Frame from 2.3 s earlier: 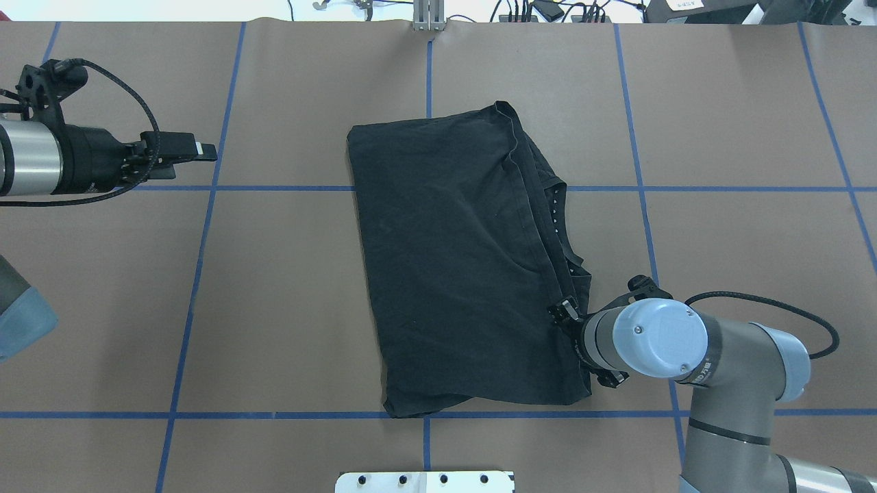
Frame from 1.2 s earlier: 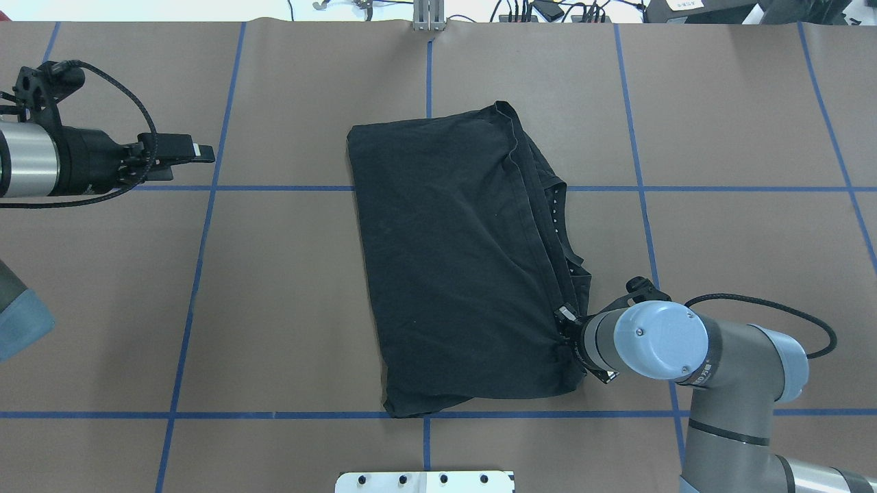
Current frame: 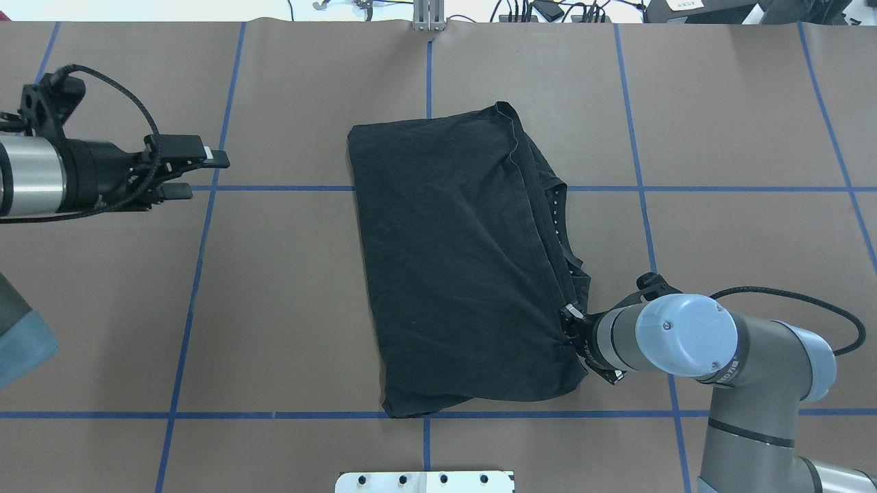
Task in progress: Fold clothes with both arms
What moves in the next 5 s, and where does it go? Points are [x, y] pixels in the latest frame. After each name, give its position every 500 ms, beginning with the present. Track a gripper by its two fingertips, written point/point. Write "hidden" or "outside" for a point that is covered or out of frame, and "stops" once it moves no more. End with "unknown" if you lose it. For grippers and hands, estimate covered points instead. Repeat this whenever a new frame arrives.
black T-shirt: [466, 262] [467, 265] [469, 268] [469, 268] [469, 268] [469, 268] [469, 268] [469, 270] [469, 273] [474, 290] [473, 261]
robot's left gripper: [197, 194]/[231, 164] [268, 309]/[297, 270] [317, 379]/[349, 343] [357, 399]/[391, 369] [370, 420]/[402, 394] [376, 419]/[403, 397] [381, 417]/[403, 400] [393, 417]/[395, 415] [397, 425]/[397, 425] [401, 433]/[401, 433] [389, 363]/[389, 363]
robot's right gripper: [569, 343]/[571, 346] [569, 352]/[571, 355] [568, 357]/[570, 360] [568, 358]/[570, 360] [568, 357]/[570, 360] [568, 357]/[570, 360] [568, 356]/[570, 359] [568, 356]/[570, 359] [567, 355]/[569, 357] [585, 356]/[587, 359] [592, 309]/[594, 312]

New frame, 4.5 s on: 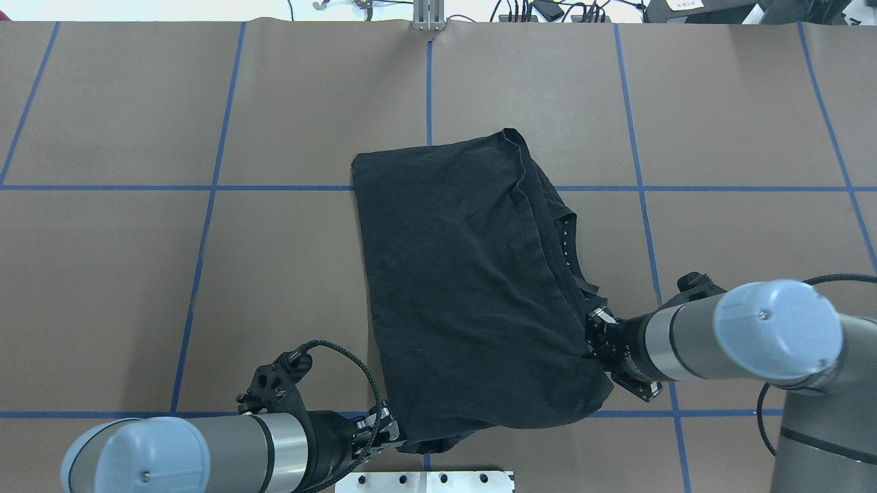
black T-shirt: [474, 290] [473, 259] [471, 236] [467, 222] [464, 212] stops
robot's left gripper: [401, 433]/[402, 432] [387, 358]/[388, 357] [372, 263]/[372, 263] [360, 199]/[360, 199] [336, 147]/[351, 135] [313, 134]/[350, 105] [259, 142]/[301, 124] [114, 150]/[159, 161] outside/[8, 176] outside outside
robot's right gripper: [586, 356]/[588, 359] [591, 305]/[593, 308] [560, 225]/[562, 228] [530, 165]/[532, 168] [511, 121]/[518, 132] [505, 78]/[531, 115] [566, 63]/[602, 97] [719, 106]/[767, 123] [866, 150]/outside outside outside

